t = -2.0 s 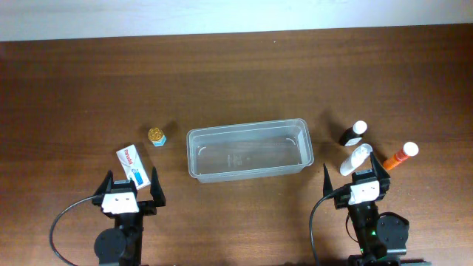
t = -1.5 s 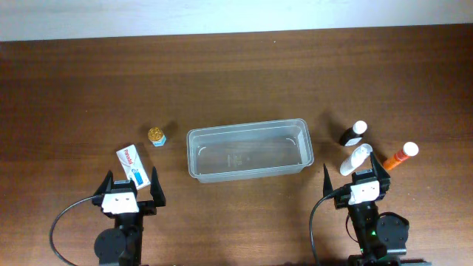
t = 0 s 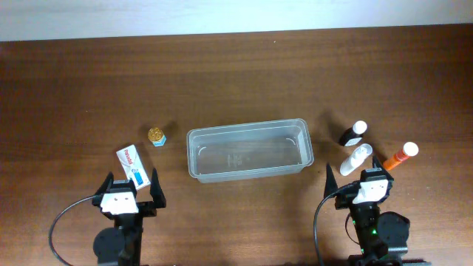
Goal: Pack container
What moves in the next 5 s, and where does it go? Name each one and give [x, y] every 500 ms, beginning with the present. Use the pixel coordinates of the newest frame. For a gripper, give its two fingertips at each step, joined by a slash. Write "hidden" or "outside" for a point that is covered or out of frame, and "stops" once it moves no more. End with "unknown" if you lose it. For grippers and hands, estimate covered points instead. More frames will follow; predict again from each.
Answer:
white spray bottle: [356, 160] [356, 160] [356, 160] [356, 160] [356, 160] [354, 159] [352, 158] [336, 117] [304, 139] [296, 141] [296, 141]
robot's left gripper: [112, 171]/[153, 168] [100, 153]/[144, 149] [113, 146]/[153, 142] stops
robot's right gripper: [329, 165]/[368, 160] [341, 153]/[382, 153] [342, 129]/[381, 139] [338, 146]/[372, 160] [342, 150]/[364, 159] [349, 151]/[359, 156] [353, 153]/[357, 155] [335, 125]/[340, 125] [301, 136]/[306, 135] [292, 139]/[302, 136] [296, 116]/[325, 111]

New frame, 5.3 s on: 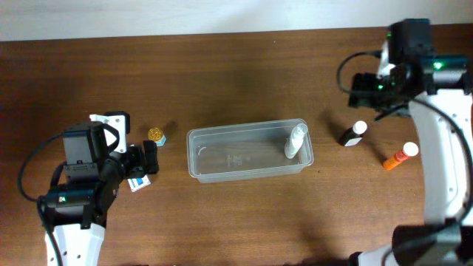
dark bottle with white cap: [353, 134] [353, 134] [353, 134] [353, 134] [353, 134] [353, 135] [330, 141] [300, 148] [290, 164] stops
robot's right gripper: [352, 100]/[384, 106] [345, 123]/[370, 131] [349, 126]/[361, 130] [349, 125]/[362, 129] [350, 128]/[359, 131] [353, 131]/[357, 133] [335, 137]/[340, 136] [298, 153]/[303, 152] [289, 163]/[301, 160] [290, 159]/[305, 156] [380, 115]/[409, 128]

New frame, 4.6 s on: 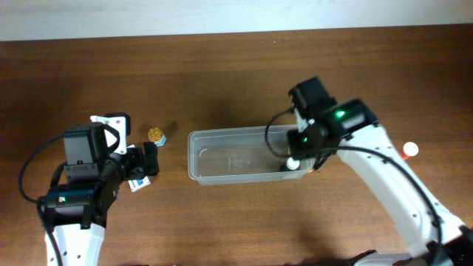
orange tube with white cap: [400, 156] [400, 156] [400, 156] [401, 155] [400, 152] [342, 144] [293, 137] [284, 140] [284, 144] stops
robot's left gripper: [114, 149]/[154, 145] [114, 149]/[154, 145] [114, 149]/[154, 145] [114, 149]/[154, 145] [114, 149]/[154, 145] [114, 149]/[154, 145] [114, 149]/[154, 145] [114, 149]/[154, 145] [113, 146]/[154, 142] [128, 124]/[162, 119] [148, 134]/[168, 132]
robot's right gripper: [297, 148]/[314, 146] [397, 120]/[424, 135] [389, 151]/[410, 165] [394, 154]/[402, 160] [398, 151]/[402, 154] [334, 144]/[339, 144] [291, 145]/[295, 145] [283, 147]/[290, 146] [285, 126]/[311, 120] [361, 121]/[402, 128] [359, 122]/[399, 128]

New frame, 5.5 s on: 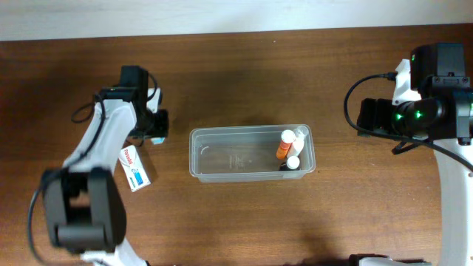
small jar with gold lid: [157, 135] hidden [254, 166] [251, 168] stops
white Panadol box: [133, 168] [133, 168] [133, 168] [133, 168] [133, 168] [132, 171] [169, 158] [216, 140] [231, 159] stops
robot's left gripper: [153, 128]/[167, 127] [242, 130]/[256, 136] [253, 152]/[274, 160] [110, 119]/[149, 104] [112, 172]/[141, 151] [125, 172]/[139, 162] [140, 138]/[154, 133] [214, 122]/[227, 134] [228, 139]/[238, 156] [141, 88]/[183, 97] [99, 120]/[142, 113]
robot's right gripper: [359, 122]/[399, 128] [358, 122]/[399, 128] [358, 123]/[399, 128] [358, 123]/[399, 128] [358, 123]/[399, 128] [358, 123]/[399, 128] [358, 123]/[399, 128] [358, 123]/[399, 128] [358, 123]/[399, 128] [351, 116]/[390, 119] [334, 106]/[373, 105]

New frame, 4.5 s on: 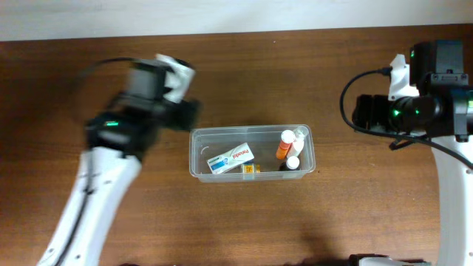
robot's left gripper: [141, 88]/[183, 97] [99, 120]/[142, 113] [87, 172]/[134, 163] [92, 185]/[138, 177] [93, 188]/[139, 180] [94, 189]/[140, 181] [94, 189]/[140, 181] [94, 192]/[140, 183] [114, 167]/[155, 165] [121, 168]/[160, 167] [121, 168]/[160, 167]
robot's right gripper: [351, 116]/[390, 119] [334, 106]/[373, 105] [343, 182]/[385, 180] [342, 199]/[383, 198] [340, 182]/[383, 177] [328, 166]/[367, 161] stops

